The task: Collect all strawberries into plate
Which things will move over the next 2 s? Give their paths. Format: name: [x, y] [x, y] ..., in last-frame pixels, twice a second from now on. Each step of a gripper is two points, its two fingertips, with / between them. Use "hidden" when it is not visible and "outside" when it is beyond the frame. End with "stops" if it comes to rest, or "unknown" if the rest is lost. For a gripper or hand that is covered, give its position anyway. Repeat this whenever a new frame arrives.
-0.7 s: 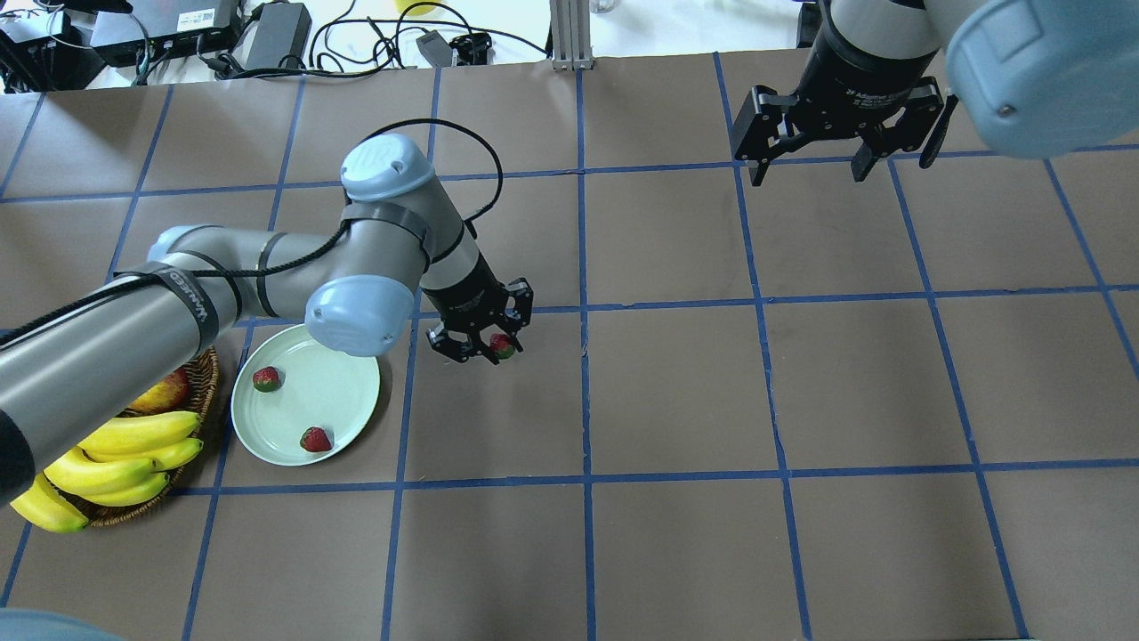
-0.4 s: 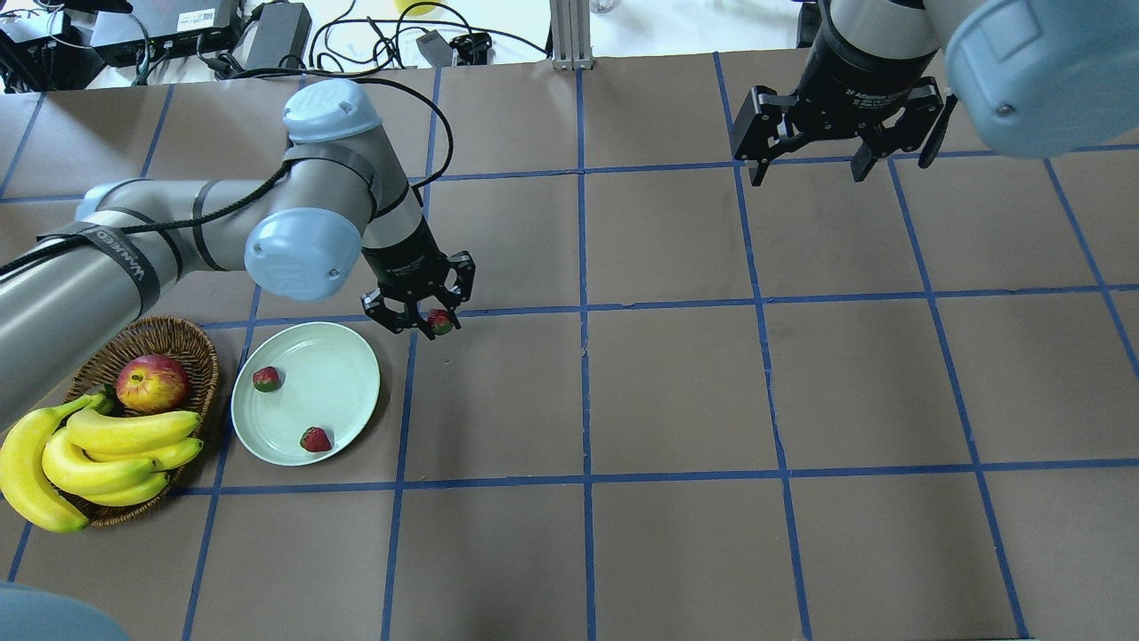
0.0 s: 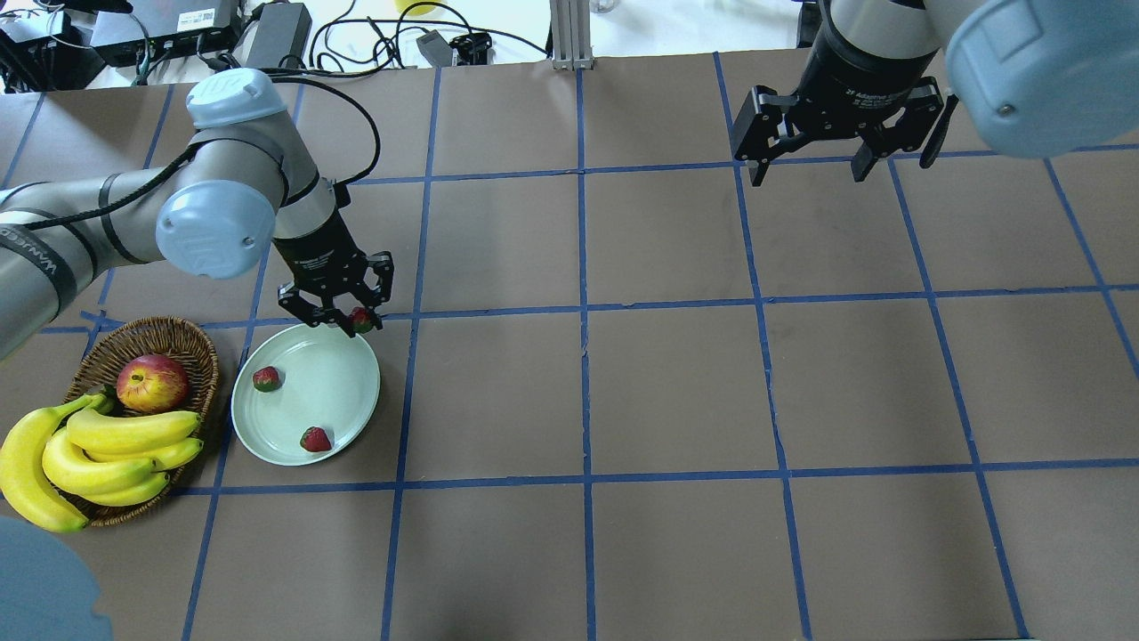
red strawberry: [359, 320] [333, 356] stops
robot's left gripper: [356, 335]/[379, 327] [325, 372]/[348, 365] [296, 366]/[336, 359] [272, 306]/[341, 292] [262, 247]/[340, 235]

